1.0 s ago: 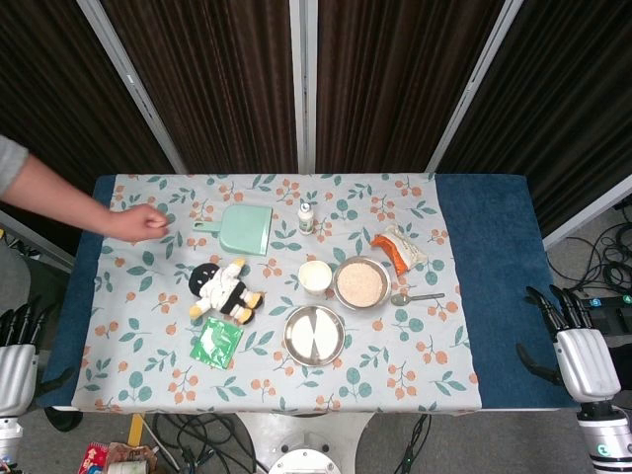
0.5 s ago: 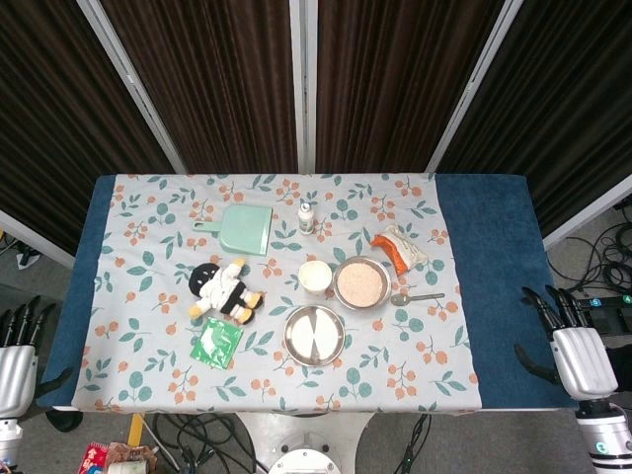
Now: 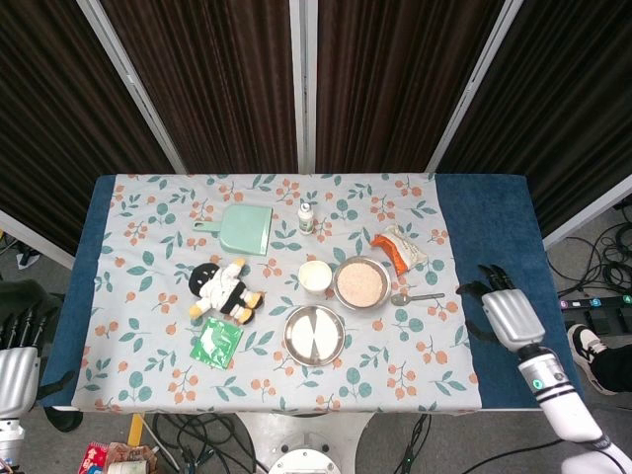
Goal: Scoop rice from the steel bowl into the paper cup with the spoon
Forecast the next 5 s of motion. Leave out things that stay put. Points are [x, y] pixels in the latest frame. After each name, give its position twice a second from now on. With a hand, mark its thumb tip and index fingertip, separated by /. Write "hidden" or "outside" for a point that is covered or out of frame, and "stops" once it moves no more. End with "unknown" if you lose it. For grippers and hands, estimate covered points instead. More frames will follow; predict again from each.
metal spoon: [418, 298] [418, 298] [418, 298] [418, 298] [418, 298] [419, 298] [427, 294] [410, 281] [382, 278] [372, 277] [376, 274]
right robot hand: [467, 322]/[457, 291] [439, 311]/[432, 293] [429, 305]/[422, 292] [425, 305]/[418, 292] [425, 303]/[420, 293] [426, 302]/[422, 294] [436, 299]/[431, 290] [418, 284]/[412, 275] [386, 280]/[380, 272] [375, 279]/[368, 270] [382, 276]/[376, 268]

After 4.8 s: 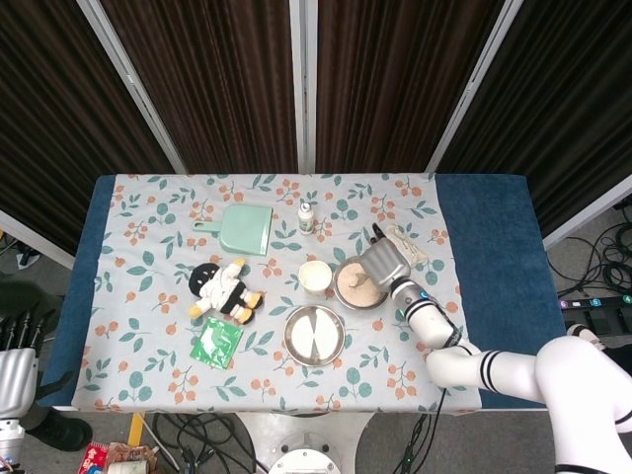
metal spoon: [371, 276] [382, 271] [370, 264] [339, 264] [327, 268] [323, 255] [326, 256] [323, 287] [320, 316] [314, 334] [314, 334]
left robot hand: [72, 372]/[54, 310] [71, 371]/[53, 309] [70, 369]/[49, 306] [65, 371]/[38, 313] [64, 374]/[36, 318] stops
right robot hand: [376, 277]/[369, 270] [391, 274]/[386, 265] [380, 267]/[374, 258] [345, 267]/[338, 258] [331, 269]/[324, 260] [328, 253]/[322, 245] [332, 255]/[326, 246] [327, 284]/[319, 273] [321, 312]/[312, 300] [312, 332]/[300, 321] [331, 316]/[320, 299]

